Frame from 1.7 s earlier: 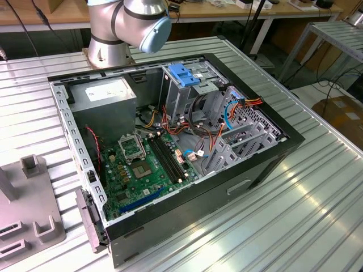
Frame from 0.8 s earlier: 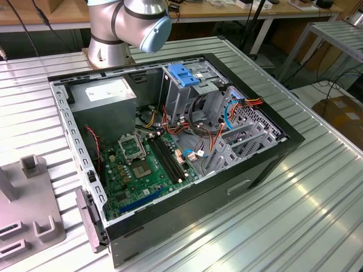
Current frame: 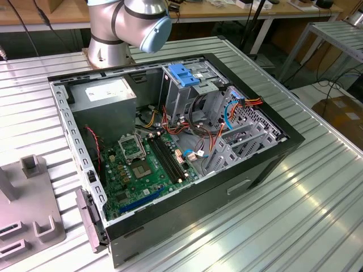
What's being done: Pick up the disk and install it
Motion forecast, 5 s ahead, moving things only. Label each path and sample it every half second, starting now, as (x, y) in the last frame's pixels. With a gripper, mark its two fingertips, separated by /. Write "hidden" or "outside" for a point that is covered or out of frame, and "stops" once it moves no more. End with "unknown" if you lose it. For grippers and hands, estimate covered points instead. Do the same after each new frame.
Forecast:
hard disk in blue caddy: hidden hidden (1, 81) (2, 78) (3, 75) (5, 72) (6, 69) (7, 66) (8, 62) (10, 58) (11, 55)

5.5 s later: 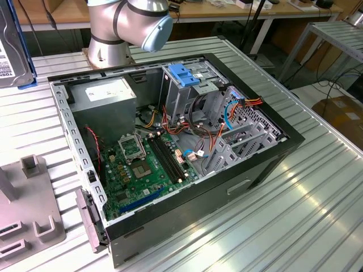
hard disk in blue caddy: (14, 51) (15, 49) (16, 48) (18, 48) (20, 47) (22, 47) (23, 46) (25, 46) (27, 46) (29, 46) (31, 45)

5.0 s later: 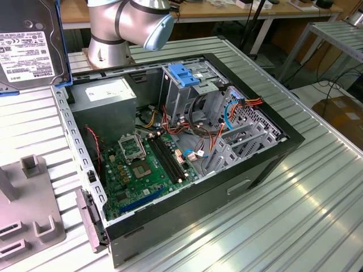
hard disk in blue caddy: (31, 45) (33, 45) (36, 45) (38, 44) (42, 44) (46, 44) (50, 44) (54, 44) (58, 44) (62, 44) (66, 44)
gripper: outside outside (1, 23)/(3, 33) (6, 24)/(8, 34) (12, 24)/(14, 34) (17, 24)/(20, 34) (23, 24)/(27, 34) (28, 24)/(31, 34) (31, 24)/(35, 34) (36, 24)/(40, 34) (43, 25)/(47, 34)

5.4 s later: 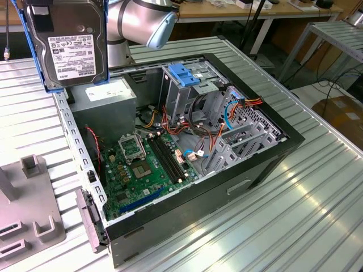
hard disk in blue caddy: (70, 44) (74, 45) (77, 46) (81, 47) (85, 48) (90, 48) (95, 49) (100, 50) (105, 51) (109, 51) (114, 51)
gripper: (46, 25)/(50, 34) (48, 26)/(52, 36) (51, 28)/(55, 37) (59, 29)/(63, 38) (64, 30)/(68, 40) (71, 32)/(75, 41) (75, 32)/(80, 41) (79, 33)/(84, 42) (85, 34)/(90, 43) (89, 35)/(94, 44) (94, 36)/(99, 44)

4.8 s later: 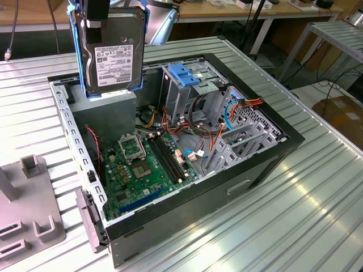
hard disk in blue caddy: (112, 52) (117, 51) (120, 51) (121, 51) (122, 52) (122, 54) (124, 55) (125, 56) (127, 58) (128, 59) (133, 59)
gripper: (92, 36)/(97, 44) (98, 35)/(103, 44) (102, 35)/(107, 44) (102, 35)/(108, 44) (103, 36)/(108, 45) (104, 38)/(109, 46) (105, 39)/(110, 48) (106, 40)/(111, 49) (107, 42)/(113, 51) (110, 43)/(116, 52) (114, 44)/(120, 53)

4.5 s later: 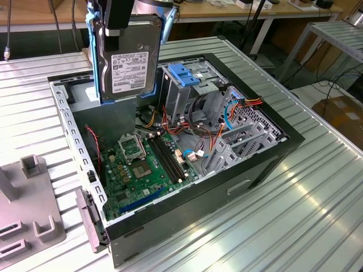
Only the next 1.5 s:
hard disk in blue caddy: (128, 59) (133, 59) (138, 59) (142, 60)
gripper: (110, 43)/(116, 52) (114, 44)/(120, 53) (120, 44)/(126, 52) (124, 44)/(130, 52)

